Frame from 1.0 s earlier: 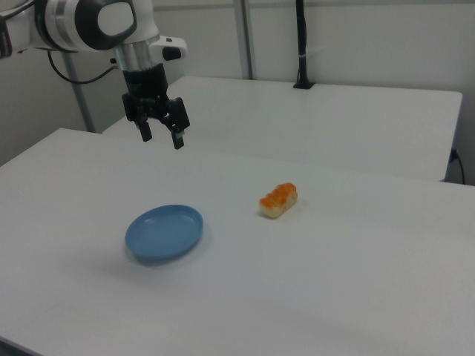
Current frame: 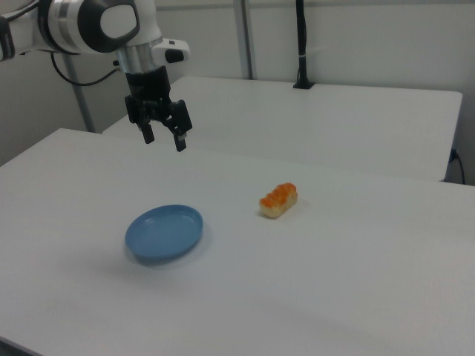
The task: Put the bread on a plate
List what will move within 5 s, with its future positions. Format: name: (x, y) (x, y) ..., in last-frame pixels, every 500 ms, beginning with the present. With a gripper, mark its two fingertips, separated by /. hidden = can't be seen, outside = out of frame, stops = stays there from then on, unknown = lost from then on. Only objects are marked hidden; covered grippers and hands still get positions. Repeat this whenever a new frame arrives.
orange-topped bread roll: (278, 200) (278, 200) (278, 200) (278, 200) (278, 200) (280, 182) (278, 163) (229, 171) (180, 178) (166, 201) (163, 226)
gripper: (181, 149)/(152, 143) (194, 146)/(166, 140) (242, 164)/(216, 156) (273, 188)/(253, 175) (286, 203)/(265, 191) (283, 207)/(274, 201) (285, 166)/(275, 161) (241, 135)/(230, 130) (177, 172)/(166, 168) (171, 215)/(160, 213) (174, 227)/(150, 224)

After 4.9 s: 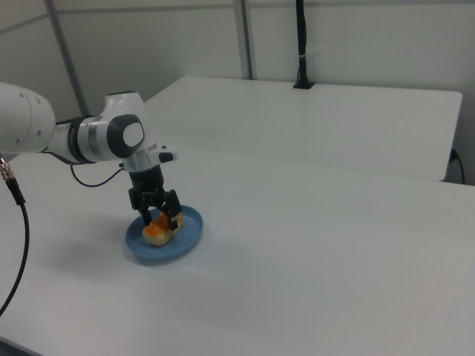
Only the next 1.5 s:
gripper: (174, 229)/(150, 225) (176, 188)/(152, 184) (157, 155)/(130, 149) unknown

